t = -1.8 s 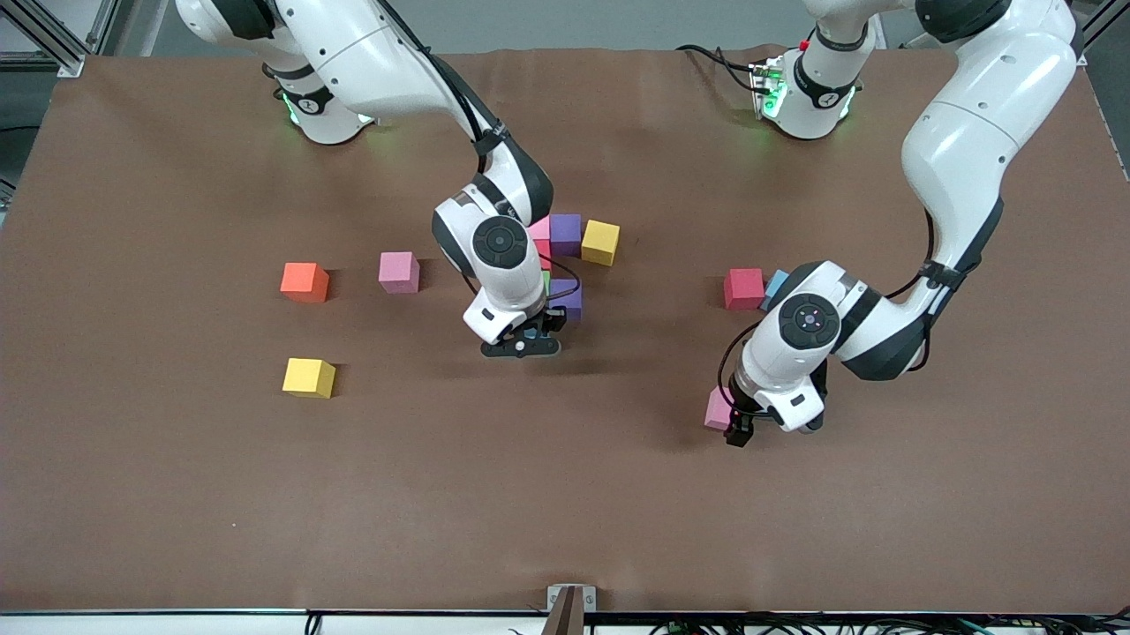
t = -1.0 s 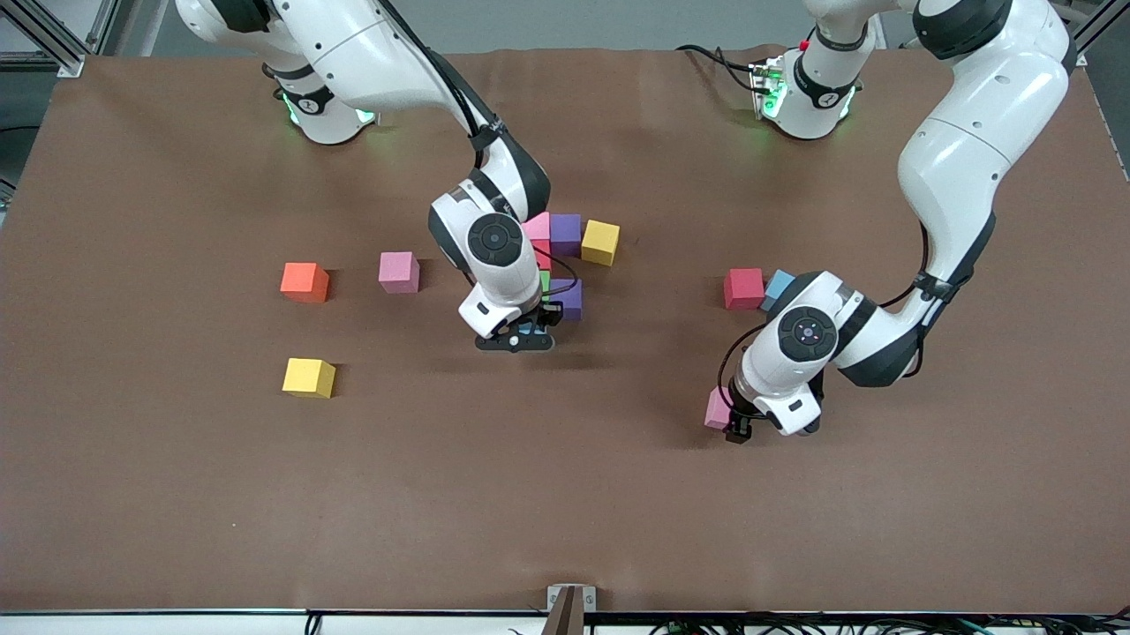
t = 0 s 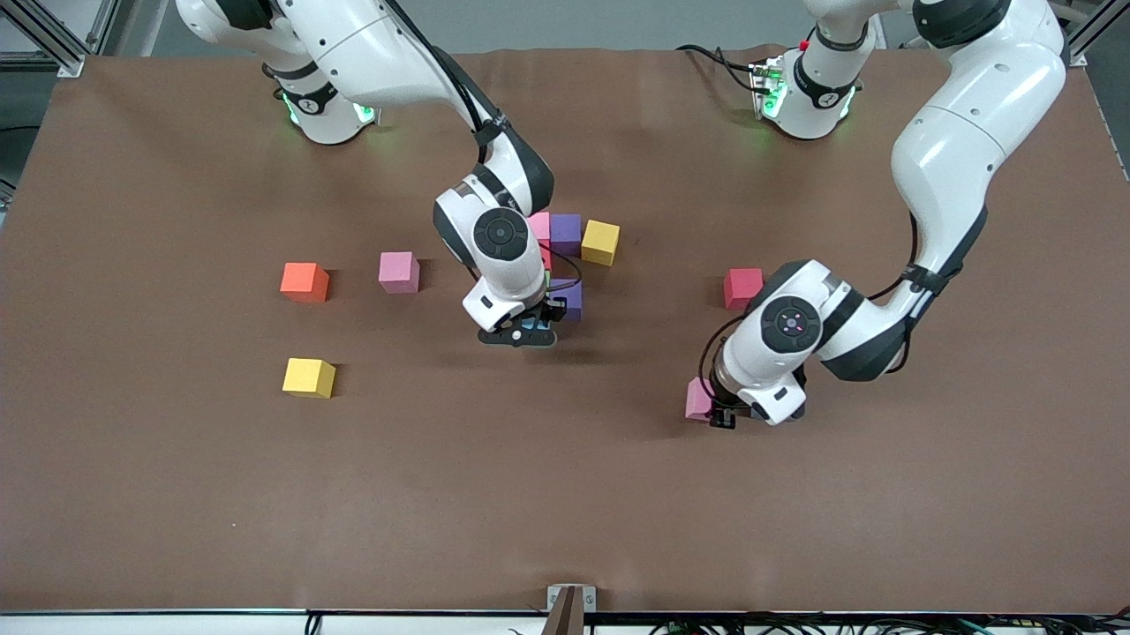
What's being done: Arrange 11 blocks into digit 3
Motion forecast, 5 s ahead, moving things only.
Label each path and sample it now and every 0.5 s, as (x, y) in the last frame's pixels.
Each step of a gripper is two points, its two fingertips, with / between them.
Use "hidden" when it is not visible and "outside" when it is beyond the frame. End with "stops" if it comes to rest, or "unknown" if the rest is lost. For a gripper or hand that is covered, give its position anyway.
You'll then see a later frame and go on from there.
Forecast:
pink block: (703, 400) (650, 358) (633, 333) (625, 327) (608, 316) (601, 308) stops
yellow block: (309, 377) (309, 377) (309, 377) (309, 377) (309, 377) (309, 377) (309, 377) (309, 377) (324, 378) (366, 380) (434, 382)
robot's left gripper: (715, 409)/(715, 381) (660, 368)/(659, 341) (640, 341)/(640, 315) (633, 333)/(631, 307) (615, 324)/(614, 299) (606, 316)/(606, 291) (603, 312)/(603, 287) (603, 315)/(603, 284) (605, 315)/(605, 272) (610, 313)/(611, 269) (672, 356)/(676, 309)
robot's right gripper: (519, 323)/(543, 323) (519, 322)/(543, 323) (508, 318)/(548, 320) (495, 310)/(543, 314) (440, 320)/(488, 331) (325, 352)/(372, 366) (272, 365)/(318, 376) (275, 374)/(320, 384) (286, 379)/(322, 385) (335, 384)/(364, 384) (411, 389)/(441, 386)

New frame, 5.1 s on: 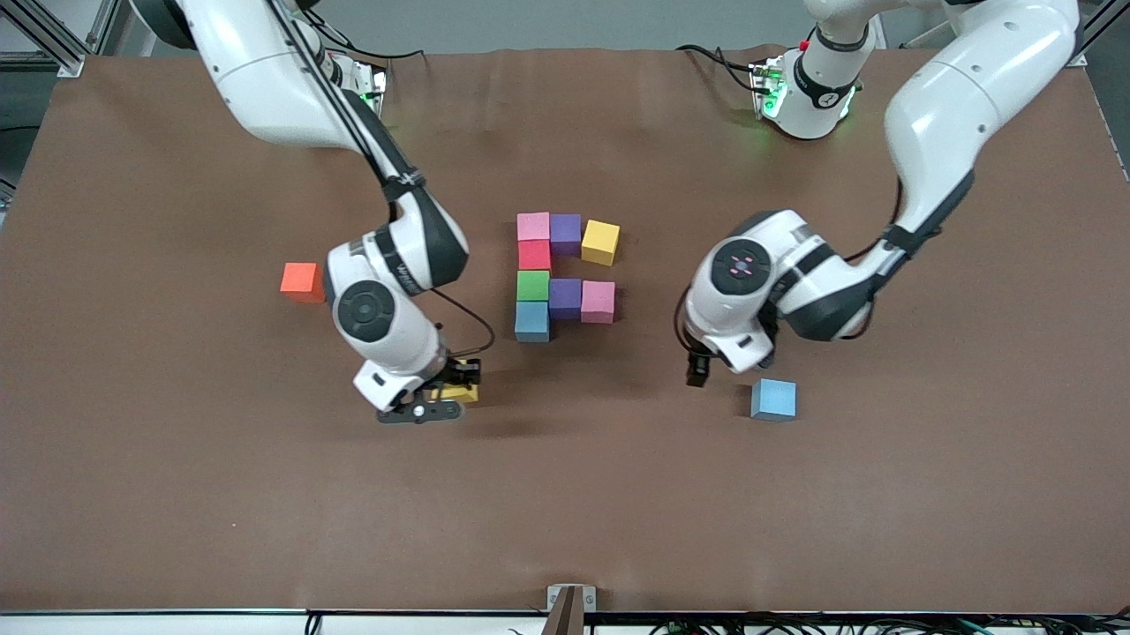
yellow block: (457, 383) (520, 375) (533, 365) (531, 362) (531, 357) stops
blue block: (772, 399) (772, 399) (772, 399) (772, 399) (772, 399) (772, 399) (768, 403) (753, 405) (721, 403) (679, 399) (632, 386)
robot's left gripper: (698, 371)/(703, 324) (775, 413)/(779, 364) (793, 425)/(794, 377) (790, 425)/(790, 377) (784, 423)/(785, 375) (782, 424)/(783, 377) (781, 415)/(782, 384) (771, 416)/(771, 388) (731, 410)/(732, 382) (693, 408)/(693, 380) (631, 400)/(629, 373)
robot's right gripper: (438, 388)/(467, 386) (503, 381)/(532, 378) (517, 367)/(545, 366) (512, 366)/(540, 366) (515, 362)/(543, 362) (516, 361)/(544, 361) (516, 360)/(544, 361) (516, 358)/(544, 359) (515, 357)/(545, 359) (506, 357)/(553, 359) (458, 354)/(511, 360)

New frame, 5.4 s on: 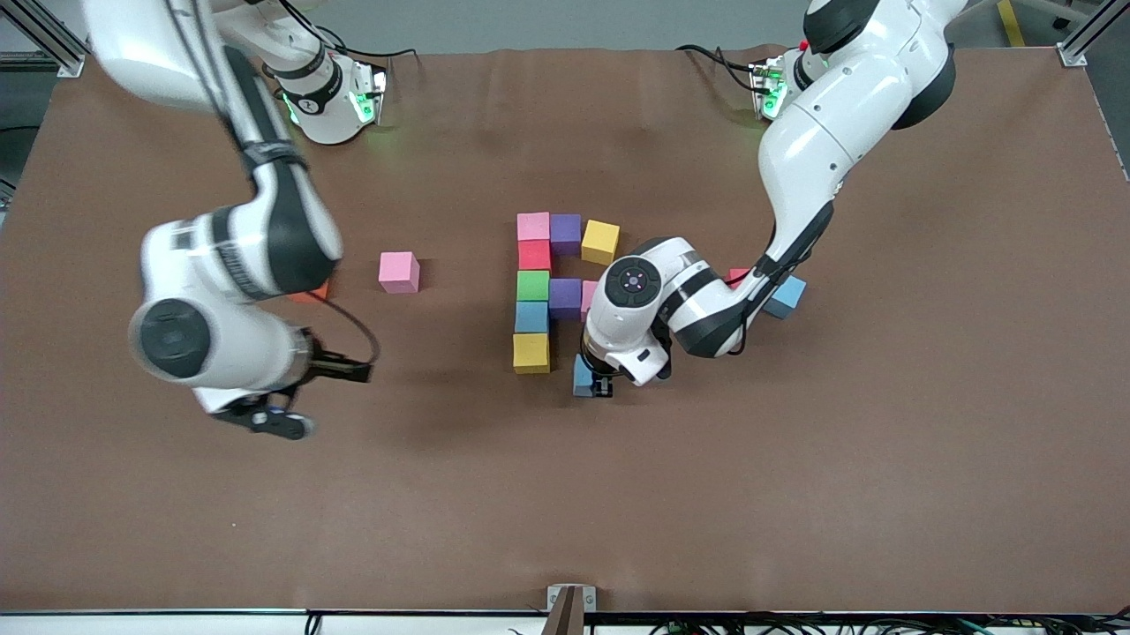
blue block: (591, 376) (575, 364) (570, 359) stops
robot's left gripper: (601, 386)/(600, 360) (581, 371)/(582, 345) (577, 368)/(578, 342) (576, 368)/(577, 340) (574, 379)/(574, 334) (585, 367)/(585, 320) (667, 361)/(669, 311) (737, 328)/(740, 280) (747, 310)/(752, 267) (751, 305)/(752, 261) (748, 299)/(749, 256)
robot's right gripper: (308, 355)/(363, 370) (140, 363)/(202, 369) (60, 315)/(133, 321) (33, 313)/(103, 315) (43, 310)/(112, 309) (42, 291)/(115, 289) (30, 279)/(104, 277) (44, 236)/(116, 233) (1, 179)/(81, 175) outside/(70, 153) outside/(81, 154)

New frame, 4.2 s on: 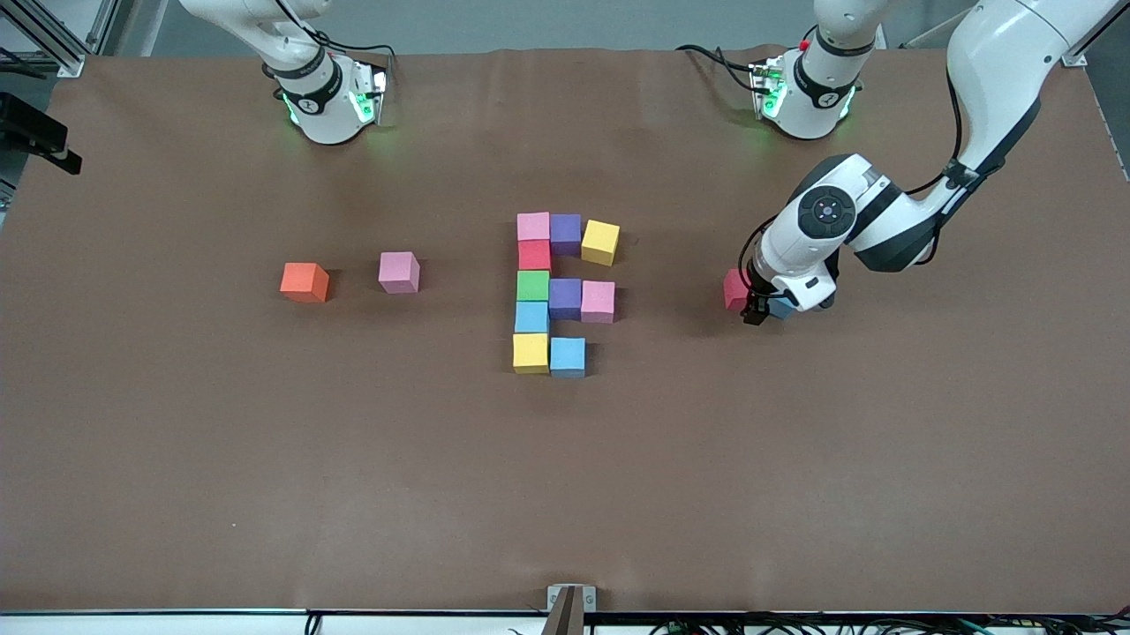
red block: (743, 289) (743, 289) (743, 289) (743, 291) (742, 293) (734, 308) (693, 339) (646, 359) (617, 362) (606, 361) (603, 360)
robot's left gripper: (749, 308)/(754, 264) (750, 301)/(750, 257) (747, 301)/(748, 257) (749, 304)/(751, 260) (746, 297)/(747, 269) (741, 313)/(742, 288) (703, 349)/(703, 322) (644, 361)/(644, 335) (618, 370)/(618, 344) (607, 366)/(608, 341) (604, 366)/(605, 340)
robot's right gripper: outside/(73, 163) outside/(73, 154) (3, 162)/(84, 156) (6, 171)/(87, 165) (11, 167)/(92, 159) (12, 168)/(92, 160) (13, 162)/(93, 156) (14, 161)/(94, 155) (19, 161)/(97, 154) stops

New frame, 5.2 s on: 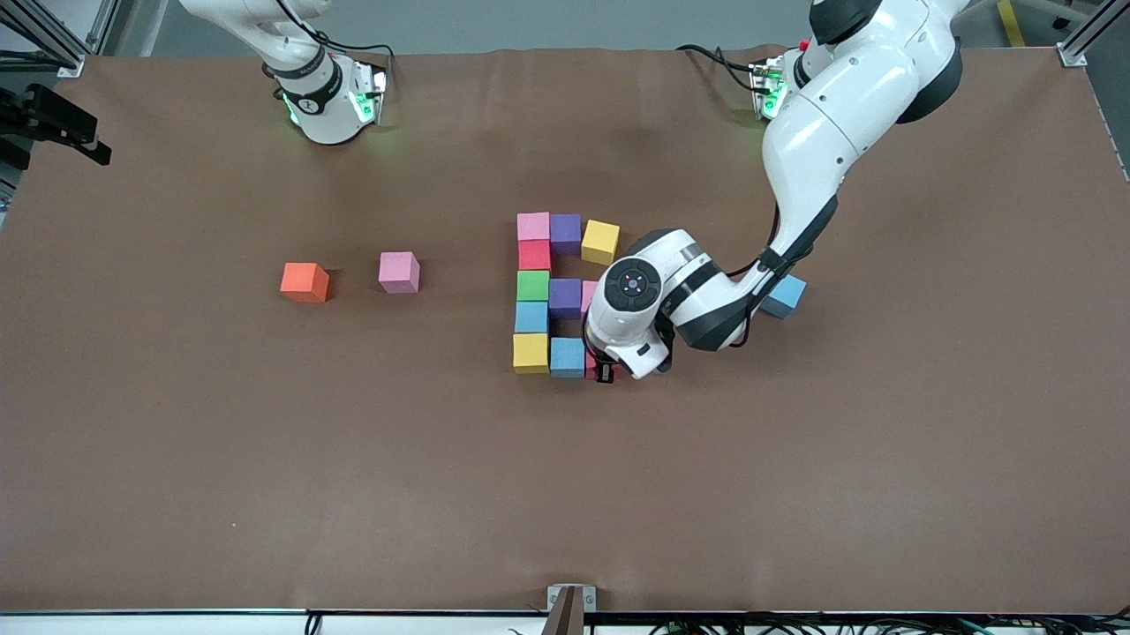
robot's left gripper: (604, 365)/(605, 340) (601, 365)/(602, 340) (599, 365)/(600, 340) (598, 377)/(599, 332) (602, 380)/(602, 333) (634, 408)/(645, 360) (654, 421)/(681, 378) (685, 410)/(728, 379) (775, 400)/(829, 377) (833, 378)/(891, 357) (832, 375)/(889, 354)

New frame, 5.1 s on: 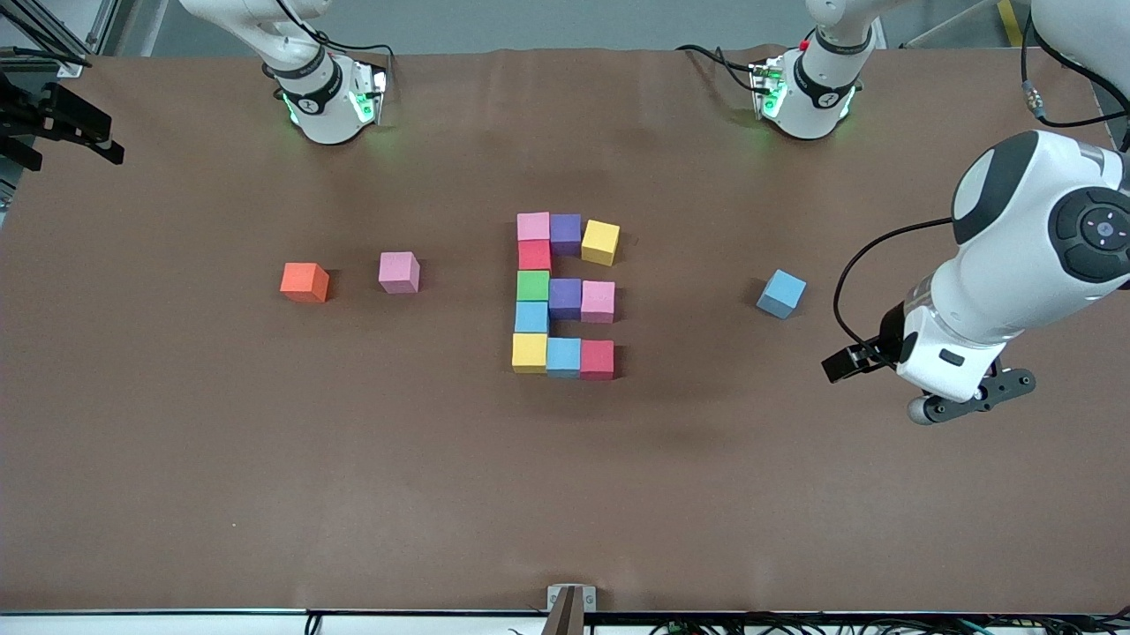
robot's left gripper: (833, 375)/(891, 355) (843, 384)/(903, 365) (909, 352)/(974, 341) (970, 297)/(1043, 290) (985, 269)/(1062, 263) (994, 250)/(1073, 245) (1000, 224)/(1082, 221) (977, 209)/(1056, 208) (977, 229)/(1055, 227) stops

